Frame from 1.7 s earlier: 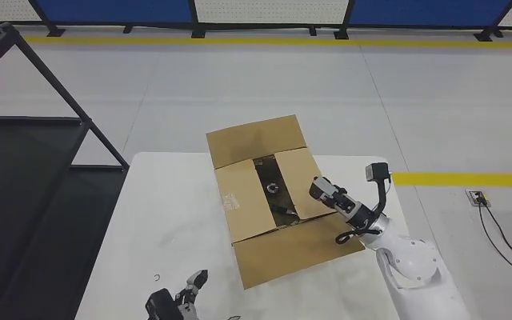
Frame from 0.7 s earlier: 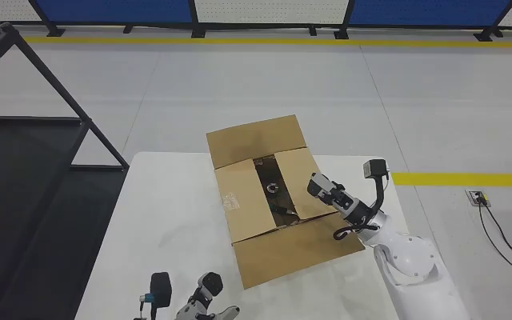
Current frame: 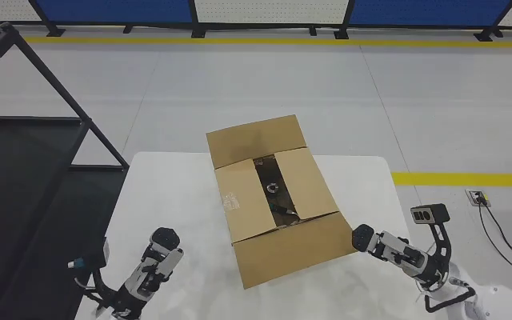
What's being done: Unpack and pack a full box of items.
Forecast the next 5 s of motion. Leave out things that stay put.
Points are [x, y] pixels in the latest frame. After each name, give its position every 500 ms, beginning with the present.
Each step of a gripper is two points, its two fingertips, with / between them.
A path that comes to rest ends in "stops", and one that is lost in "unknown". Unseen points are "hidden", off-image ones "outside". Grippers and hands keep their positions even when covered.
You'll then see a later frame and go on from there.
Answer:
robot's left gripper: [169, 229]/[179, 253] [176, 225]/[182, 241] [164, 177]/[160, 170] [177, 156]/[181, 140] [180, 154]/[186, 136] [198, 146]/[211, 130] [202, 147]/[214, 130] [201, 149]/[216, 131] [208, 146]/[222, 129] [211, 144]/[224, 139] [215, 141]/[230, 148]
robot's right gripper: [385, 236]/[353, 233] [390, 237]/[359, 237] [409, 271]/[365, 261] [407, 283]/[366, 278] [395, 280]/[353, 277] [403, 271]/[354, 279] [394, 256]/[349, 269] [391, 259]/[348, 274] [392, 268]/[348, 282] [372, 264]/[333, 280] [360, 261]/[341, 277]

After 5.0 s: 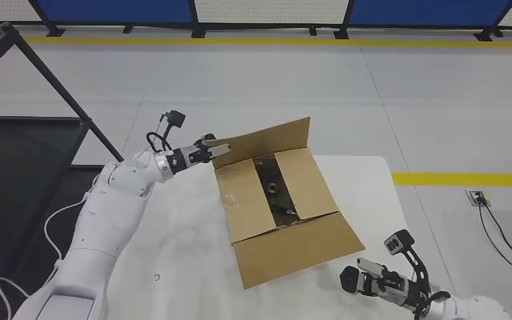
robot's left gripper: [215, 141]/[230, 148] [222, 151]/[239, 168] [230, 167]/[244, 189] [229, 171]/[239, 188] [230, 173]/[240, 189] [231, 180]/[242, 194] [227, 176]/[238, 190] [206, 152]/[199, 165] [201, 154]/[190, 167] [197, 164]/[186, 178] [197, 164]/[186, 178]
robot's right gripper: [360, 261]/[341, 277] [347, 243]/[326, 259] [347, 214]/[316, 231] [343, 176]/[316, 199] [336, 161]/[313, 185] [332, 136]/[315, 165] [332, 136]/[317, 166] [327, 141]/[315, 170] stops

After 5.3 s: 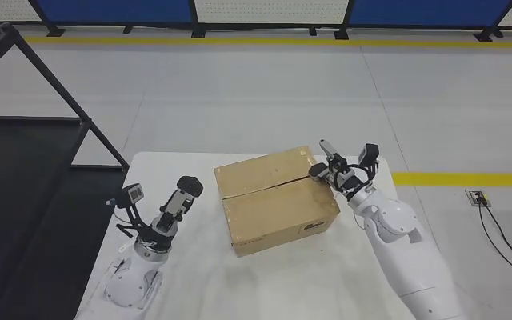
robot's left gripper: [194, 178]/[180, 194] [185, 201]/[163, 223] [187, 206]/[165, 220] [201, 228]/[179, 229] [212, 236]/[194, 227] [212, 236]/[189, 220] [202, 223]/[176, 211] [176, 220]/[144, 221] [160, 206]/[124, 211] [155, 194]/[116, 203] [177, 176]/[143, 177]

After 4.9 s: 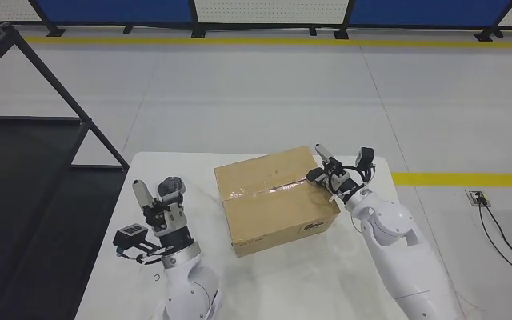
robot's left gripper: [170, 180]/[134, 184] [205, 163]/[181, 157] [233, 159]/[220, 148] [255, 157]/[250, 143] [270, 153]/[271, 138] [282, 153]/[286, 135] [264, 154]/[260, 148] [178, 207]/[156, 212] [170, 216]/[139, 223] [187, 208]/[155, 213] [221, 189]/[202, 179]
robot's right gripper: [318, 144]/[311, 174] [316, 143]/[309, 173] [316, 142]/[310, 172] [317, 142]/[310, 172] [318, 143]/[311, 173] [319, 144]/[311, 174] [318, 144]/[311, 173] [318, 148]/[313, 178] [315, 148]/[313, 177] [310, 150]/[312, 179] [308, 152]/[310, 181]

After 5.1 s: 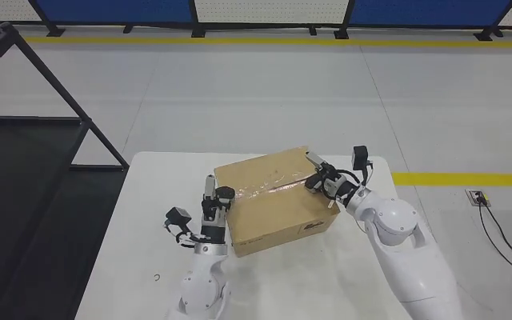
robot's left gripper: [225, 189]/[209, 177] [226, 197]/[215, 184] [220, 195]/[205, 186] [173, 207]/[137, 214] [183, 208]/[151, 212] [178, 207]/[144, 214] [179, 205]/[145, 211] [181, 202]/[147, 208] [181, 199]/[148, 204] [182, 199]/[149, 203] [180, 201]/[146, 207]
robot's right gripper: [308, 152]/[310, 181] [310, 149]/[309, 178] [300, 153]/[299, 182] [281, 159]/[281, 172] [245, 188]/[245, 188] [241, 189]/[242, 189] [255, 182]/[255, 182] [273, 176]/[273, 176] [288, 174]/[288, 174] [302, 173]/[302, 173] [294, 169]/[294, 169]

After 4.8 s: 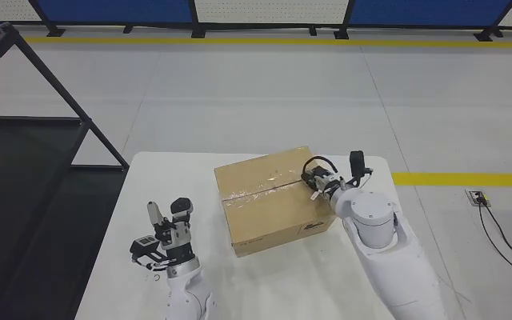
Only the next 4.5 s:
robot's left gripper: [181, 200]/[148, 205] [179, 204]/[144, 211] [178, 204]/[144, 211] [175, 211]/[141, 220] [176, 211]/[141, 220] [174, 212]/[139, 222] [177, 209]/[143, 218] stops
robot's right gripper: [306, 169]/[306, 169] [284, 170]/[284, 170] [288, 168]/[289, 168] [238, 198]/[238, 198] [220, 198]/[221, 198] [225, 190]/[225, 190] [254, 183]/[254, 183] [284, 175]/[284, 175] [280, 179]/[280, 180] [259, 193]/[259, 193]

